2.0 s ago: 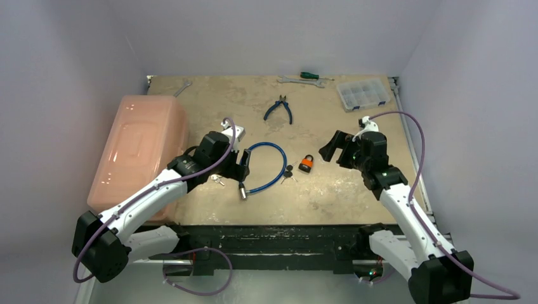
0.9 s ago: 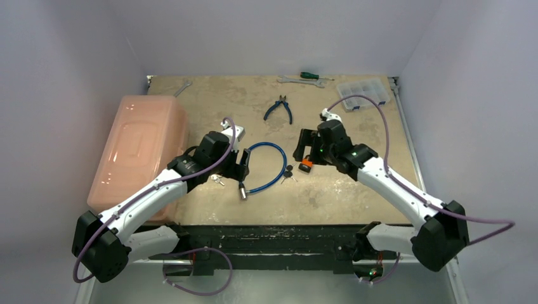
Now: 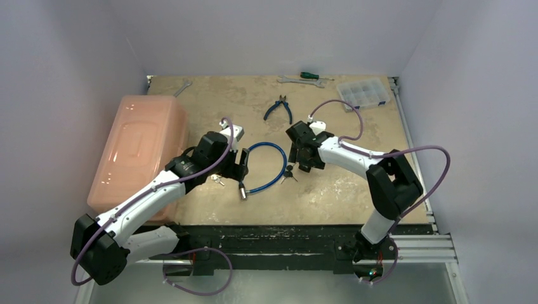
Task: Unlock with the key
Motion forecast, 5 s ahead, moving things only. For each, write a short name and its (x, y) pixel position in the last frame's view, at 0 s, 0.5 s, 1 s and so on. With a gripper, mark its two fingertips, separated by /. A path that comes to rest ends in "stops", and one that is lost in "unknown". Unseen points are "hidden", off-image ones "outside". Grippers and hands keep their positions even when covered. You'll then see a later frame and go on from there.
orange and black padlock: (307, 164) (307, 164) (311, 165) (323, 171) hidden hidden hidden hidden hidden hidden hidden
bunch of black-headed keys: (288, 173) (288, 173) (288, 173) hidden hidden hidden hidden hidden (288, 193) stops
robot's left gripper: (228, 164)/(247, 171) (229, 164)/(247, 171) (239, 171)/(257, 178) (269, 172)/(285, 182) (286, 169)/(296, 177) (288, 169)/(294, 175) (291, 176)/(293, 178) (289, 184)/(297, 191) (279, 173)/(294, 183) (280, 182)/(292, 190) (284, 180)/(295, 187)
robot's right gripper: (297, 160)/(317, 164) (302, 161)/(314, 164) (307, 161)/(317, 164) (320, 166)/(331, 170) (328, 170)/(339, 175) (330, 172)/(341, 177) (330, 172)/(341, 178) (330, 172)/(340, 177) (328, 174)/(339, 179) (326, 177)/(337, 183) (324, 178)/(334, 183)

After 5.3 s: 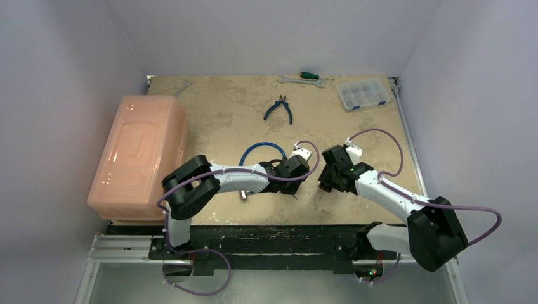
robot's right gripper: (323, 178)/(334, 183) (321, 180)/(331, 185) (313, 174)/(333, 184) (307, 167)/(324, 177) (291, 174)/(305, 184) (288, 176)/(297, 183) (289, 178)/(289, 178) (291, 179)/(291, 180) stops

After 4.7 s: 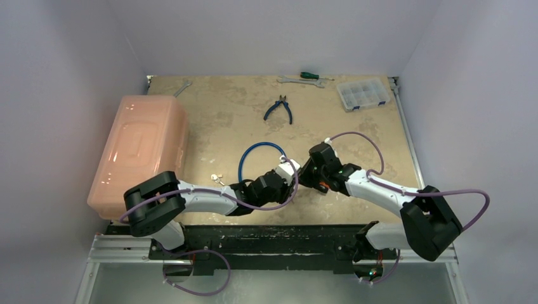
bunch of black-headed keys: (290, 194) (291, 194) (293, 194) (292, 202) (291, 209) (289, 211) (286, 211) (287, 209) (293, 209) (304, 206) (309, 200)
robot's left gripper: (288, 185)/(293, 189) (291, 186)/(293, 187) (293, 188)/(295, 189) (291, 199)/(293, 201) (291, 206)/(292, 207) (290, 207)/(291, 208) (286, 208)/(288, 209) (284, 204)/(286, 206) (293, 207)/(294, 208) (307, 203)/(309, 204) (313, 198)/(314, 198)
robot's right gripper: (293, 179)/(293, 179) (294, 178)/(294, 178) (290, 163)/(309, 175) (312, 169)/(335, 180) (313, 175)/(336, 183) (313, 178)/(332, 184) (317, 179)/(327, 182) (315, 178)/(325, 182) (316, 168)/(325, 175) stops

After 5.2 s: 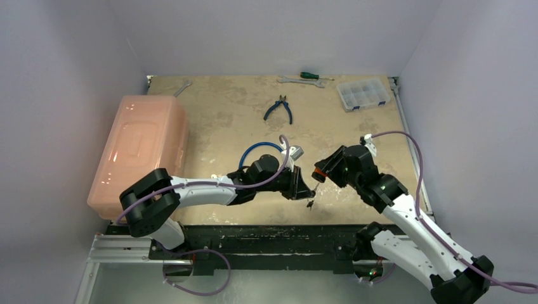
robot's left gripper: (312, 194)/(313, 194) (311, 191)/(312, 192) (310, 189)/(311, 190) (308, 188)/(310, 189) (308, 188)/(310, 188) (309, 188)/(311, 188) (311, 188)/(312, 189) (310, 184)/(312, 184) (308, 185)/(309, 185) stops

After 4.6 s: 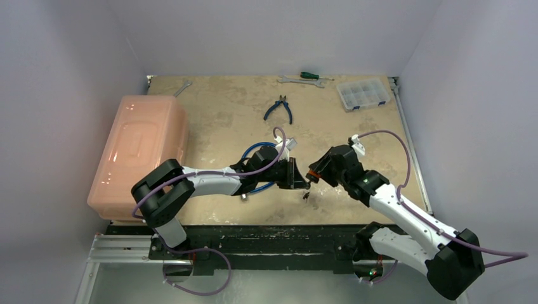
robot's left gripper: (306, 184)/(308, 185) (304, 183)/(306, 184) (302, 180)/(306, 181) (300, 177)/(305, 179) (295, 183)/(303, 186) (299, 186)/(305, 188) (302, 190)/(305, 191) (305, 188)/(306, 188) (306, 185)/(307, 185) (304, 184)/(305, 184) (302, 184)/(302, 185)

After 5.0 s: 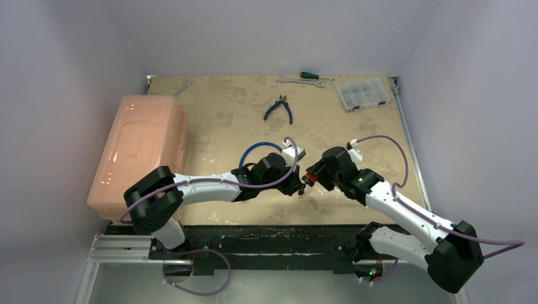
robot's left gripper: (301, 184)/(302, 185) (301, 183)/(302, 184) (297, 177)/(306, 184) (292, 170)/(304, 178) (298, 171)/(308, 178) (299, 173)/(310, 180) (303, 176)/(311, 181) (306, 177)/(309, 179) (302, 180)/(306, 183) (304, 183)/(307, 187) (306, 185)/(309, 188)
robot's right gripper: (308, 171)/(315, 179) (307, 171)/(315, 178) (305, 168)/(313, 176) (304, 172)/(311, 179) (305, 171)/(312, 179) (305, 171)/(312, 179) (304, 171)/(311, 179) (304, 169)/(312, 178) (303, 166)/(313, 177) (303, 167)/(311, 176) (301, 167)/(305, 171)

